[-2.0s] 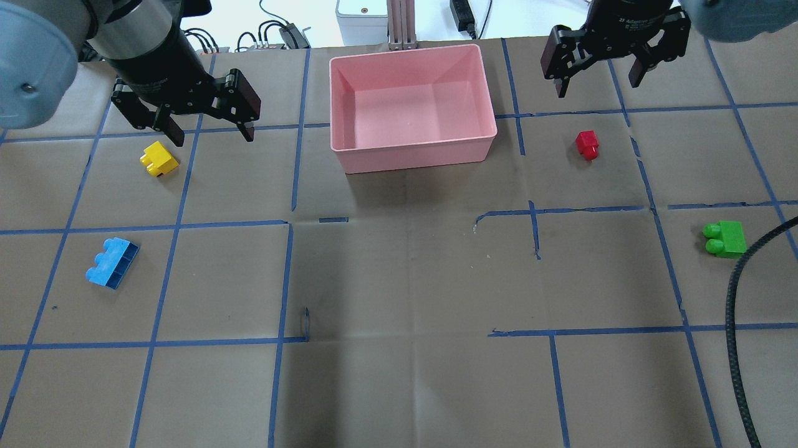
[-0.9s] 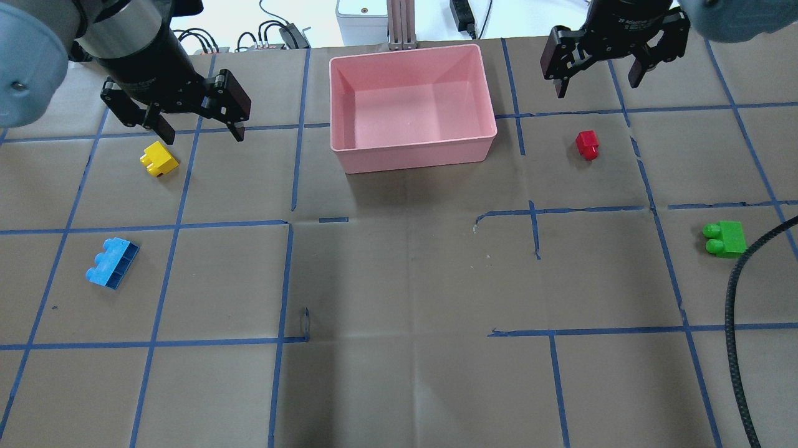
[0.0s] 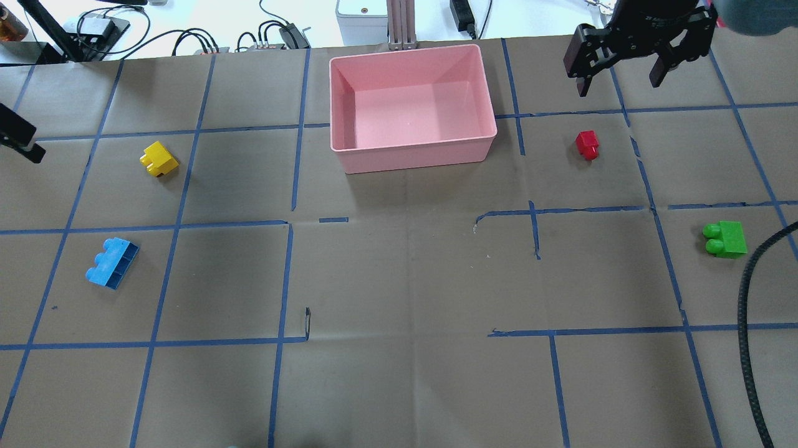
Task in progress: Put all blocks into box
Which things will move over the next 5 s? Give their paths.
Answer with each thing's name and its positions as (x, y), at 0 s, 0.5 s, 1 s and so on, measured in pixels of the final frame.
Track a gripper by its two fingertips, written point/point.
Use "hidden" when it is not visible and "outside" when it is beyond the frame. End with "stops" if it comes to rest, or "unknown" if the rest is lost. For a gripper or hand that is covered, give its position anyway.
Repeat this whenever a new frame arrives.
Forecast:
blue block: (112, 263) (112, 263) (112, 263) (112, 263) (112, 263) (113, 263) (113, 264) (99, 241) (69, 196) (39, 152) (88, 108)
robot's left gripper: outside/(45, 159) outside/(21, 191) (14, 199)/(57, 211) (58, 219)/(97, 230) (86, 233)/(121, 242) (104, 249)/(138, 260) (106, 252)/(138, 264) (109, 253)/(132, 261) (81, 226)/(105, 235) (28, 153)/(57, 158) (68, 101)/(101, 102)
robot's right gripper: (585, 92)/(651, 84) (661, 101)/(725, 89) (719, 157)/(775, 153) (730, 199)/(781, 195) (713, 220)/(762, 216) (706, 234)/(753, 231) (707, 245)/(754, 244) (707, 245)/(753, 244) (710, 241)/(756, 240) (707, 239)/(752, 238) (706, 242)/(743, 241)

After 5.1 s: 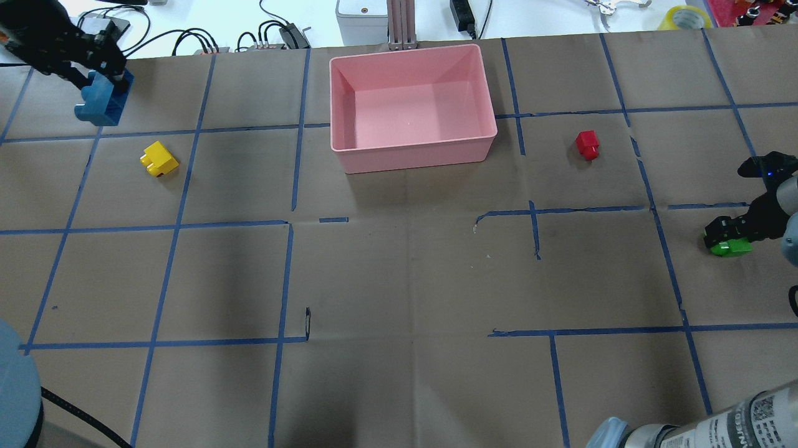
blue block: (105, 97) (217, 51) (313, 50) (362, 90) (377, 119) stops
green block: (729, 239) (755, 212) (781, 148) (746, 84) (649, 52) (516, 37) (417, 45) (425, 94) (461, 132) stops
robot's left gripper: (91, 90)/(124, 90) (204, 38)/(237, 35) (300, 45)/(329, 41) (348, 84)/(375, 80) (345, 82)/(384, 75) (250, 24)/(299, 15) (135, 37)/(186, 29) (71, 69)/(122, 59) (65, 91)/(112, 70) (90, 111)/(130, 86) (129, 147)/(163, 123)
robot's right gripper: (708, 243)/(740, 242) (734, 221)/(765, 218) (778, 160)/outside (725, 92)/(754, 74) (638, 66)/(661, 46) (493, 54)/(515, 37) (386, 61)/(408, 45) (375, 76)/(404, 53) (433, 69)/(467, 47) (546, 81)/(587, 62) (572, 124)/(614, 114)

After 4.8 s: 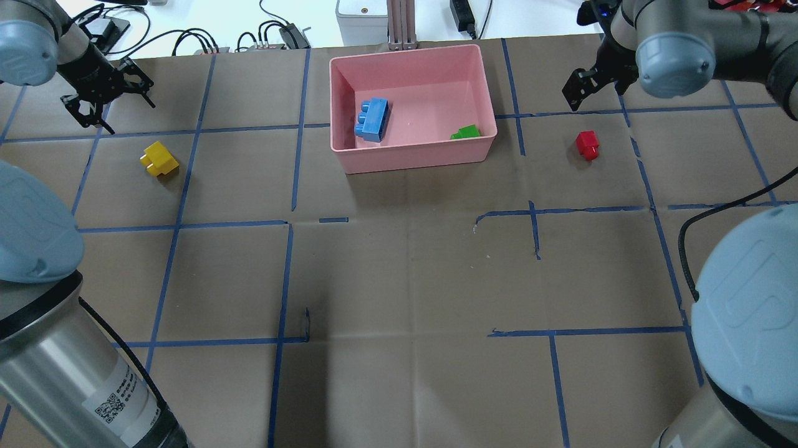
yellow block: (158, 159) (158, 159) (158, 159) (154, 154) (138, 126) (144, 82) (232, 79) (320, 77) (368, 78) (374, 84) (375, 85)
red block: (587, 144) (587, 144) (587, 144) (588, 145) (589, 145) (595, 140) (612, 120) (630, 100) (615, 82) (568, 67) (459, 72)
robot's left gripper: (112, 131)/(149, 106) (139, 163)/(172, 139) (144, 174)/(176, 151) (148, 170)/(169, 155) (124, 137)/(148, 123) (125, 83)/(154, 73) (238, 56)/(268, 51) (334, 67)/(361, 65) (353, 70)/(383, 69) (321, 43)/(366, 41) (238, 48)/(290, 48)
robot's right gripper: (572, 106)/(615, 93) (567, 137)/(608, 130) (570, 145)/(608, 140) (570, 142)/(607, 138) (575, 146)/(599, 144) (581, 142)/(596, 140) (601, 128)/(616, 123) (620, 102)/(634, 93) (612, 81)/(627, 72) (559, 65)/(572, 56) (443, 68)/(455, 62)

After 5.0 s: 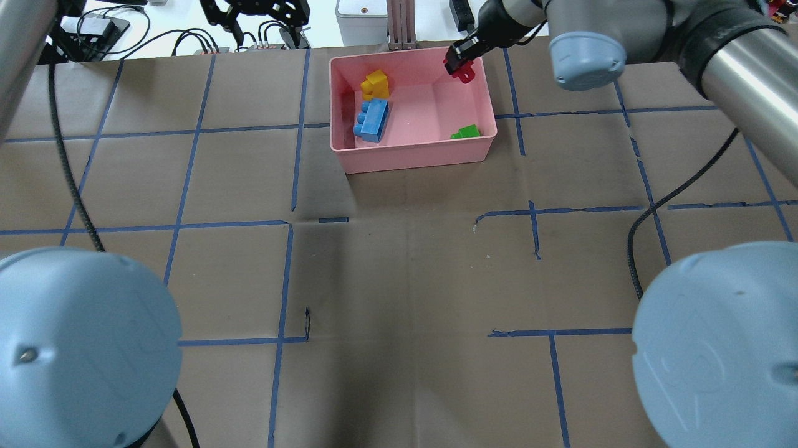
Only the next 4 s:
red block: (463, 71) (425, 77) (413, 105) (401, 133) (397, 144) stops
robot's left gripper: (246, 45)/(297, 44) (196, 107)/(255, 107) (191, 130)/(252, 130) stops
robot's right gripper: (452, 68)/(465, 61) (409, 76)/(424, 68) (408, 86)/(442, 68) (416, 90)/(452, 73) (486, 94)/(533, 79) (522, 134)/(589, 132) (543, 194)/(614, 191) stops

